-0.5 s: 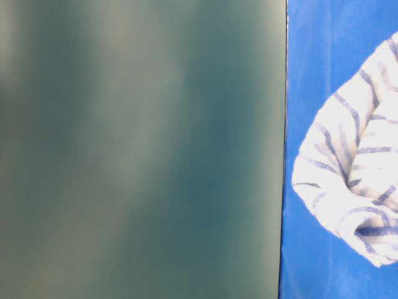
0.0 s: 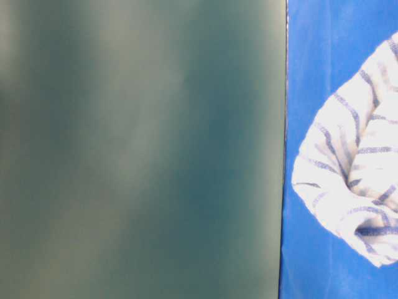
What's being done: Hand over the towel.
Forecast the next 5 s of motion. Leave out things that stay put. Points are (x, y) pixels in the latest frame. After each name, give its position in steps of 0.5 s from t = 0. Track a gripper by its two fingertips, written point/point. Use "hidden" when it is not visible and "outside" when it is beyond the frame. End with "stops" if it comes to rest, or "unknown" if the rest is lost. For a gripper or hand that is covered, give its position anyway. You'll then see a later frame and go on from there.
white towel with blue stripes: (359, 161) (363, 162) (367, 164) (350, 160) (249, 131) (148, 102) (127, 97) (137, 116) (150, 182) (154, 211) (148, 180)
left gripper: outside outside outside (356, 210)/(349, 205) (212, 193)/(211, 188) (69, 176)/(73, 170) (40, 173)/(45, 167) (39, 181)/(44, 174) (34, 196)/(40, 189) (30, 201)/(38, 194) (28, 224)/(35, 221)
right gripper: outside outside outside outside outside outside outside (80, 103)/(121, 93) (96, 170)/(121, 156) (111, 204)/(122, 191) (105, 173)/(112, 164)

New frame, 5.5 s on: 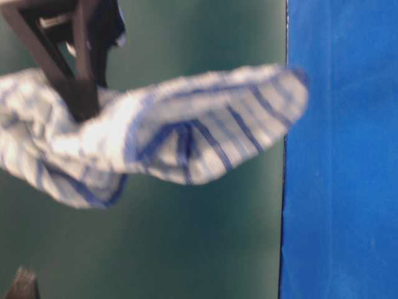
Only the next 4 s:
white towel with blue stripes: (140, 130) (160, 117) (306, 176) (378, 196) (377, 198) stops
left gripper: (24, 269)/(31, 273) (24, 276)/(34, 279) (24, 276)/(35, 279) (27, 274)/(37, 277) (31, 273)/(41, 276) (35, 272)/(45, 275) (36, 272)/(46, 275) (39, 272)/(48, 275) outside
right gripper: (86, 120)/(95, 112) (109, 104)/(117, 99) (296, 168)/(298, 161) (387, 183)/(388, 175) (331, 167)/(332, 160) (273, 151)/(275, 144) (124, 88)/(120, 79) (85, 30)/(76, 21) (65, 4)/(73, 1)

